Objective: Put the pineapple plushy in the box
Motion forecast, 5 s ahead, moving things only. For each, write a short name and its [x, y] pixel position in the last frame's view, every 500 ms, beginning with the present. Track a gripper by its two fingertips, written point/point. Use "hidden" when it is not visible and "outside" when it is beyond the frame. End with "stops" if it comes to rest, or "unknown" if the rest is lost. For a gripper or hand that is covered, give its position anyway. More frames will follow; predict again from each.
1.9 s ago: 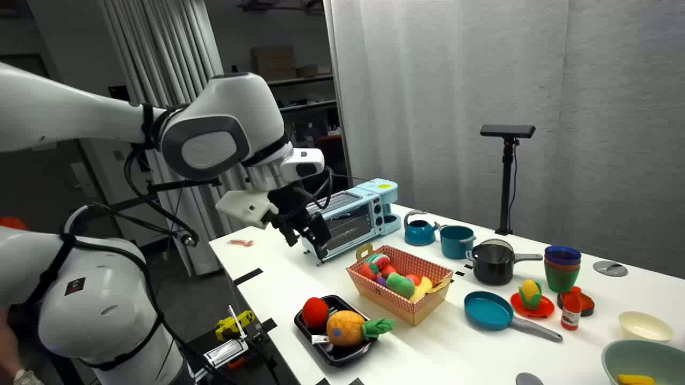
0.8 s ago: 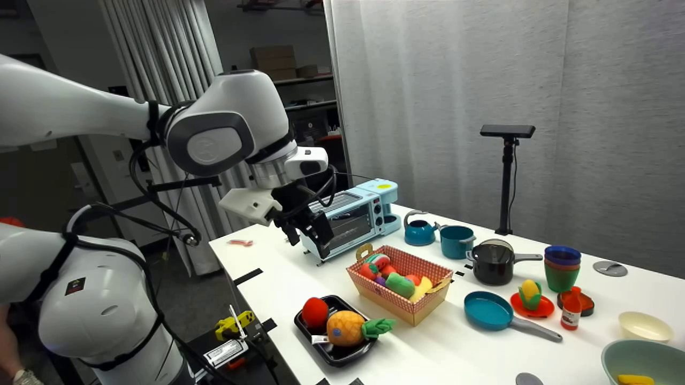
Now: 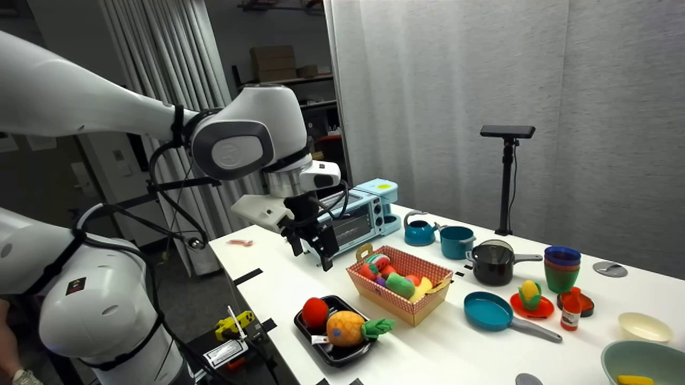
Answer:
gripper: [328, 268]/[301, 255] [327, 268]/[300, 255] [331, 267]/[306, 255] [331, 270]/[308, 257] [342, 288]/[323, 272] [343, 292]/[324, 276] [339, 308]/[326, 288] [346, 321]/[338, 297] [350, 336]/[345, 311] [351, 336]/[348, 322] [341, 331]/[339, 327]

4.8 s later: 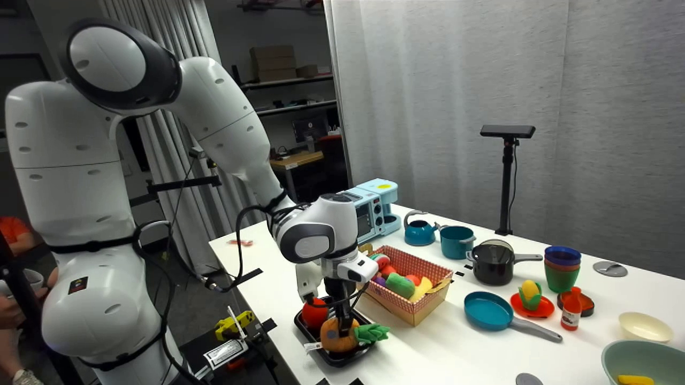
pineapple plushy: [347, 335] [365, 292] [383, 250] [398, 220] [402, 241] [407, 263] stops
gripper: [344, 335]/[342, 329] [353, 302]/[350, 299] [377, 245]/[374, 243] [401, 215]/[397, 216] [400, 243]/[393, 241] [404, 252]/[387, 246] [406, 258]/[389, 252] [403, 265]/[385, 261] [399, 265]/[379, 262] stops

